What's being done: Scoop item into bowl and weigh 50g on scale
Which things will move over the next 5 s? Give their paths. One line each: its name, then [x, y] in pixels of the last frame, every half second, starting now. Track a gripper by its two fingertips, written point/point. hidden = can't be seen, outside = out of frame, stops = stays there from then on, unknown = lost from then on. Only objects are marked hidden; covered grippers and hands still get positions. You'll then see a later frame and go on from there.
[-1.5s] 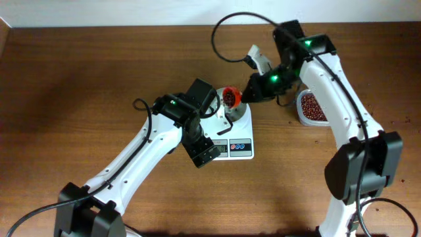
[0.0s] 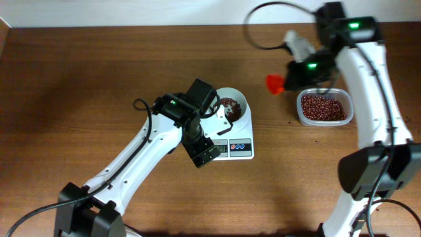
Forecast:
red measuring scoop: [285, 84] [305, 93] [326, 102] [341, 107] [293, 98] [256, 99] [246, 95] [255, 85] [269, 76] [276, 77] [239, 104]
robot's right gripper: [286, 86]/[287, 86] [329, 116]/[329, 116] [332, 114]/[332, 114] [341, 114]/[341, 114] [296, 103]/[296, 103] [257, 106]/[257, 106] [250, 97]/[250, 97] [247, 94]/[247, 94] [279, 82]/[279, 82] [267, 81]/[267, 81] [242, 114]/[242, 114]

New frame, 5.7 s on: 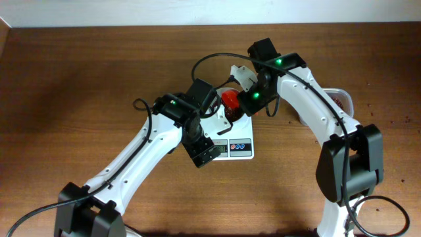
red measuring scoop: [238, 103] [236, 112] [234, 106] [238, 97] [285, 87] [316, 99] [331, 109] [330, 111] [329, 113] [337, 111] [339, 111]
robot's right gripper: [243, 109]/[243, 109] [238, 119]/[238, 119] [237, 112]/[237, 112] [245, 102]/[245, 102] [276, 90]/[277, 90] [333, 113]/[333, 113] [331, 114]/[331, 114] [323, 109]/[337, 112] [316, 124]/[316, 124] [362, 124]/[363, 125] [331, 106]/[360, 120]

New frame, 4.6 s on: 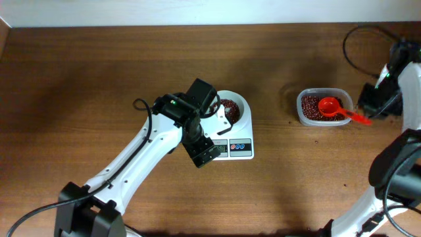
robot's right gripper: [366, 115]/[369, 116] [331, 105]/[360, 119] [330, 105]/[360, 119] [357, 100]/[396, 112] [335, 136]/[379, 138] [316, 116]/[352, 115] [310, 138]/[345, 136] [309, 143]/[344, 141] stops

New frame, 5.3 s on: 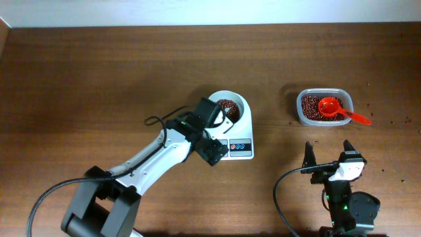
robot's left gripper: [200, 132]/[221, 153] [209, 153]/[239, 156] [200, 160]/[230, 157] [206, 160]/[237, 161] [201, 159]/[231, 160] [202, 159]/[233, 161] [204, 123]/[236, 133] [150, 124]/[182, 126] [143, 147]/[173, 148] [120, 144]/[155, 145] [120, 144]/[155, 145]

